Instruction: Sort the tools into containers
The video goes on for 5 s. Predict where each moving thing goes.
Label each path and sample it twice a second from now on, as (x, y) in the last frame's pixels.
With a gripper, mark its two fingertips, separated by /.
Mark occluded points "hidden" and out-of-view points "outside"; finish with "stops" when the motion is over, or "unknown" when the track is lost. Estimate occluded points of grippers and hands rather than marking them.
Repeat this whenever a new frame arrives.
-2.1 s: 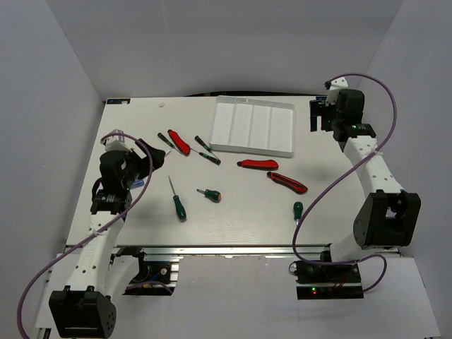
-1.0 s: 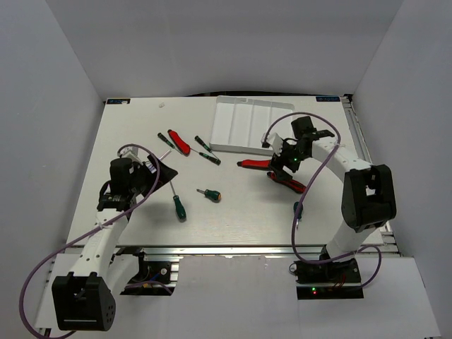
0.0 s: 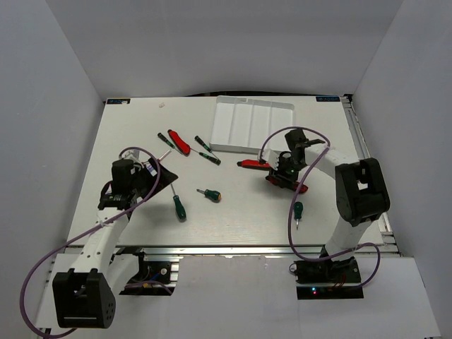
red and black utility knife: (287, 184) (271, 135) (273, 119) (284, 119) (286, 131) stops
red utility knife: (179, 142) (179, 142) (179, 142) (179, 142) (179, 142) (179, 142) (179, 142) (187, 139) (210, 128) (256, 120) (276, 122)
robot's left gripper: (161, 187)/(176, 176) (162, 190)/(177, 178) (161, 192)/(176, 180) (160, 184)/(175, 171) (168, 157)/(182, 146) (173, 141)/(183, 135) (172, 142)/(182, 137) (174, 141)/(181, 138) (199, 128)/(206, 126) (265, 112)/(271, 111) (278, 115)/(284, 114)
robot's right gripper: (281, 186)/(282, 179) (264, 135)/(267, 129) (268, 114)/(275, 112) (282, 115)/(291, 115) (268, 121)/(283, 116) (269, 139)/(279, 128) (274, 142)/(285, 132) (277, 141)/(288, 131) (289, 135)/(301, 124) (299, 130)/(311, 120) (298, 133)/(310, 124)

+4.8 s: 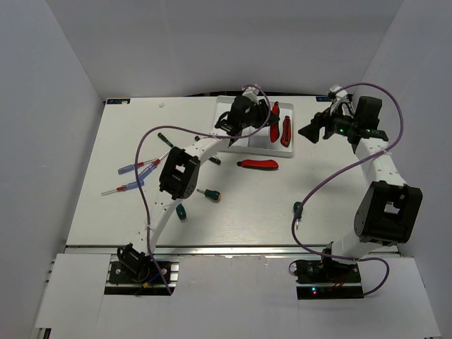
red utility knife: (275, 122) (279, 123) (279, 131) (278, 134) hidden hidden (278, 134) stops
red utility knife: (258, 165) (258, 165) (258, 165) (258, 165) (258, 165) (258, 167) (259, 170) (275, 136) (284, 118) (283, 124) (280, 126)
robot's left gripper: (274, 119)/(279, 118) (281, 116)/(287, 116) (273, 121)/(286, 121) (259, 115)/(276, 114) (179, 138)/(197, 132) (168, 178)/(184, 167) (168, 181)/(184, 169) (168, 195)/(184, 182) (166, 201)/(181, 188) (166, 202)/(182, 189) (168, 208)/(182, 197)
robot's right gripper: (299, 130)/(311, 121) (297, 136)/(309, 126) (294, 143)/(305, 130) (283, 173)/(281, 152) (262, 177)/(257, 158) (254, 173)/(252, 159) (254, 175)/(254, 169) (259, 133)/(263, 128) (280, 108)/(287, 106) (278, 117)/(285, 117) (267, 122)/(283, 118)

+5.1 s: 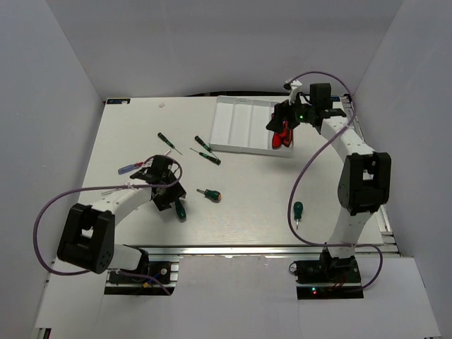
long green screwdriver: (177, 200) (178, 200) (188, 183) (225, 139) (256, 124) (265, 127) (264, 131) stops
robot's left gripper: (170, 206)/(183, 197) (176, 202)/(180, 199) (187, 182)/(192, 180) (237, 132)/(241, 132) (257, 124)/(261, 124) (259, 122)/(269, 121) (244, 123)/(257, 123) (196, 146)/(211, 142) (185, 167)/(200, 161) (183, 171)/(198, 164) (181, 172)/(196, 166)
robot's right gripper: (266, 127)/(279, 119) (267, 141)/(277, 129) (271, 144)/(279, 129) (277, 156)/(282, 138) (281, 163)/(287, 146) (283, 171)/(287, 153) (280, 181)/(282, 163) (283, 197)/(294, 181) (284, 201)/(301, 192) (286, 208)/(303, 201) (288, 211)/(303, 205)

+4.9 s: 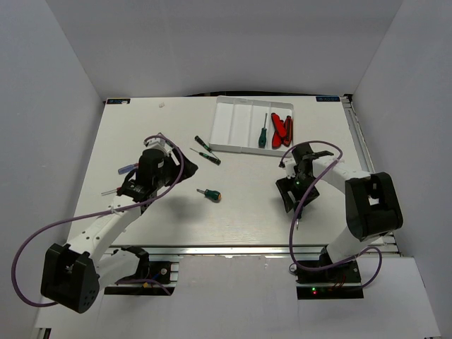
stubby green screwdriver: (298, 213) (298, 214) (293, 201) (271, 150) (258, 130) (255, 128) stops
stubby green screwdriver with orange cap: (210, 195) (210, 195) (210, 195) (210, 195) (210, 195) (210, 195) (214, 194) (217, 190) (240, 146) (254, 125) (258, 131)
robot's left gripper: (181, 173)/(196, 166) (181, 173)/(196, 166) (183, 175)/(198, 168) (188, 177)/(202, 170) (189, 185)/(204, 176) (194, 194)/(209, 183) (209, 194)/(218, 186) (214, 191)/(219, 188) (246, 129)/(252, 129) (255, 126)/(260, 127) (255, 124)/(264, 127)
robot's right gripper: (287, 211)/(303, 205) (291, 210)/(301, 207) (287, 200)/(294, 197) (263, 133)/(269, 128) (255, 124)/(261, 120) (248, 125)/(262, 116) (257, 137)/(267, 124) (269, 140)/(280, 128) (282, 138)/(293, 124) (282, 144)/(293, 129) (281, 147)/(292, 133)

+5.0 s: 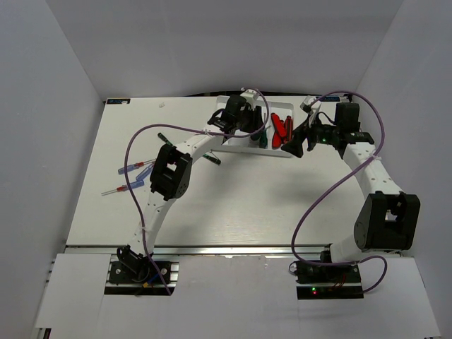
thin black-green precision screwdriver: (206, 157) (206, 157) (206, 157) (206, 157) (206, 157) (206, 157) (205, 157) (209, 166) (208, 161) (227, 116) (239, 121)
thin black-green precision screwdriver: (206, 146) (206, 146) (206, 146) (206, 146) (206, 146) (206, 148) (199, 152) (202, 161) (201, 166) stops
robot's left gripper: (255, 124)/(264, 127) (243, 127)/(254, 129) (176, 141)/(191, 138) (158, 163)/(177, 157) (156, 166)/(175, 158) (156, 168)/(175, 159) (157, 168)/(176, 160) (159, 167)/(177, 159) (160, 167)/(178, 159) (170, 178)/(185, 165) (180, 188)/(190, 169)
robot's right gripper: (281, 147)/(292, 133) (277, 153)/(285, 138) (236, 160)/(240, 143) (211, 161)/(219, 146) (211, 161)/(216, 151) (210, 164)/(215, 155) (212, 162)/(213, 159) (218, 171)/(219, 168) (217, 166)/(218, 163) (232, 125)/(234, 124) (241, 129)/(244, 129)

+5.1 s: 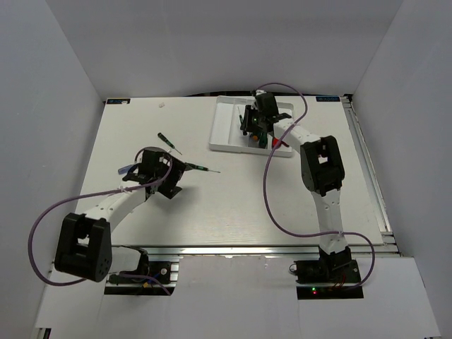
thin black-green precision screwdriver: (242, 121) (243, 130) (243, 129) (243, 129) (243, 129) (243, 129) (243, 129) (243, 129) (247, 130) stops
thin black-green precision screwdriver: (201, 169) (201, 169) (201, 169) (202, 167) (201, 168) (214, 156) (232, 123) (236, 124) (242, 129) stops
robot's left gripper: (181, 187)/(191, 169) (187, 185)/(195, 168) (190, 177)/(197, 162) (196, 169)/(199, 164) (197, 167)/(199, 165) (209, 159)/(211, 157) (234, 113)/(236, 112) (232, 119)/(237, 118) (230, 122)/(239, 121) (173, 130)/(184, 124) (160, 142)/(171, 134)
robot's right gripper: (241, 128)/(245, 129) (230, 128)/(246, 128) (238, 135)/(249, 127) (246, 142)/(255, 131) (257, 137)/(267, 127) (261, 136)/(271, 126) (264, 137)/(275, 126) (266, 138)/(277, 127) (266, 141)/(277, 129) (267, 149)/(277, 134) (268, 149)/(277, 135)

